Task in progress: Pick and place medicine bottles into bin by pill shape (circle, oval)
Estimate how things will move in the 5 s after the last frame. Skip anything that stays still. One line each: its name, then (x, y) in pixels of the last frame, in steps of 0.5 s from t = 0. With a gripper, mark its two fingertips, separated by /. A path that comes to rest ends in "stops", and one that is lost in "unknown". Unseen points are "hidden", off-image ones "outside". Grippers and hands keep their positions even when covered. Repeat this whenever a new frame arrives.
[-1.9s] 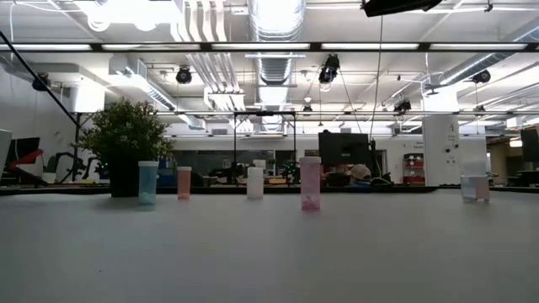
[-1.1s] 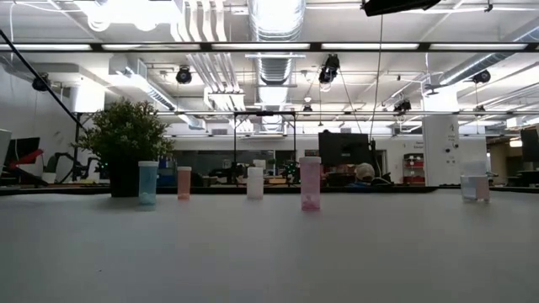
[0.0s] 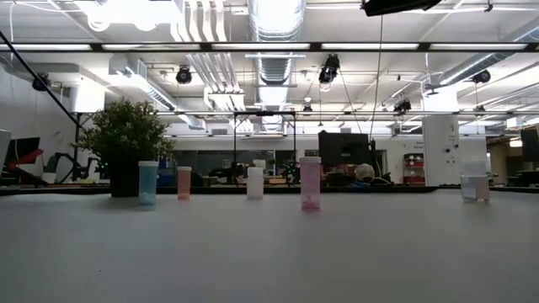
blue pill bottle: (147, 183) (147, 183) (147, 183) (147, 183) (147, 183) (147, 183) (133, 150) (118, 118) (107, 93) hidden hidden
robot's left gripper: outside outside (131, 47)/(123, 34) (148, 120)/(142, 116) (150, 148)/(145, 146) (148, 161)/(143, 161) (154, 165)/(149, 167) (155, 158)/(152, 158) (73, 54)/(63, 40) outside outside
robot's right gripper: (367, 10)/(367, 13) (368, 12)/(368, 14) (368, 9)/(368, 15) (374, 23)/(372, 26) (377, 37)/(376, 38) stops

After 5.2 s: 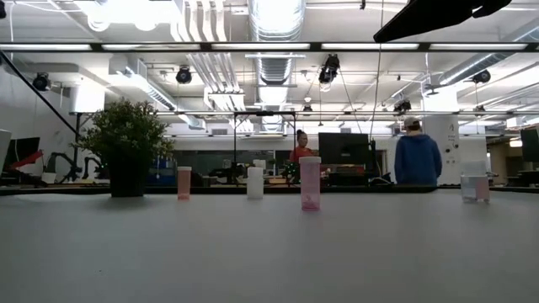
robot's left gripper: outside outside outside outside (11, 40)/outside outside (202, 17)/(201, 15) (205, 27)/(206, 28) stops
robot's right gripper: (377, 38)/(375, 39) (378, 40)/(376, 40) (378, 40)/(376, 40) (378, 40)/(376, 40) (376, 36)/(374, 37) (373, 33)/(374, 38) (348, 23)/(353, 33) (376, 66)/(385, 73) (439, 114)/(459, 112) (453, 150)/(475, 147) (451, 162)/(471, 161)

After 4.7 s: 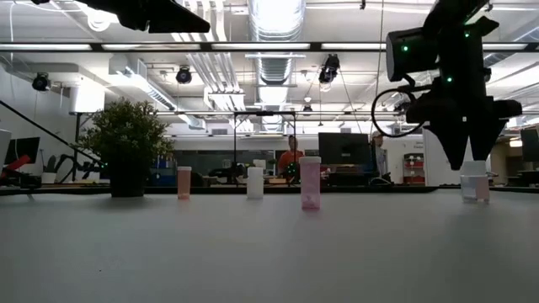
clear pill bottle: (475, 182) (475, 182) (475, 182) (474, 182) (487, 148) (511, 92) (534, 35) hidden hidden hidden hidden
robot's right gripper: (452, 160)/(473, 158) (452, 163)/(471, 161) (455, 164)/(476, 163) (458, 164)/(473, 163) (456, 161)/(470, 160) (437, 117)/(448, 121) outside outside outside outside outside

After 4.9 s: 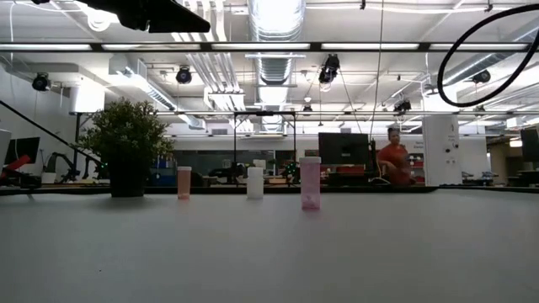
robot's left gripper: (205, 25)/(205, 27) (205, 25)/(205, 27) (206, 20)/(207, 21) (206, 20)/(207, 19) (218, 25)/(222, 21) (238, 28)/(244, 23) (238, 43)/(245, 40) (221, 39)/(228, 41) (199, 33)/(205, 35) stops
robot's right gripper: outside outside (467, 9)/(477, 29) (356, 45)/(357, 53) (337, 28)/(334, 39) (342, 53)/(339, 60) (324, 84)/(329, 90) (280, 113)/(291, 116) (261, 136)/(278, 139) (255, 152)/(276, 155) (255, 161)/(272, 162)

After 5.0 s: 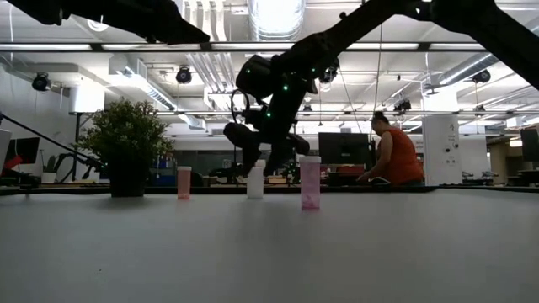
white pill bottle: (255, 183) (259, 163) (262, 143) (330, 42) hidden hidden hidden hidden hidden hidden hidden
robot's left gripper: (198, 36)/(204, 37) (198, 35)/(204, 37) (199, 35)/(204, 37) (199, 35)/(204, 37) (199, 36)/(205, 37) (199, 29)/(205, 27) (198, 18)/(205, 14) (198, 18)/(205, 13) stops
robot's right gripper: (255, 161)/(272, 162) (260, 162)/(268, 163) (263, 124)/(272, 125) (325, 28)/(334, 39) outside outside outside outside outside outside outside

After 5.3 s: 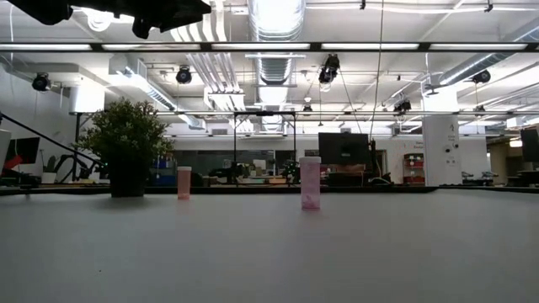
robot's left gripper: (198, 15)/(205, 9) (199, 15)/(206, 8) (205, 9)/outside (226, 31)/(232, 22) (261, 22)/(267, 10) (298, 41)/(307, 27) (303, 106)/(311, 101) (302, 129)/(310, 127) (300, 160)/(312, 165) (301, 159)/(310, 163) (306, 154)/(309, 155)

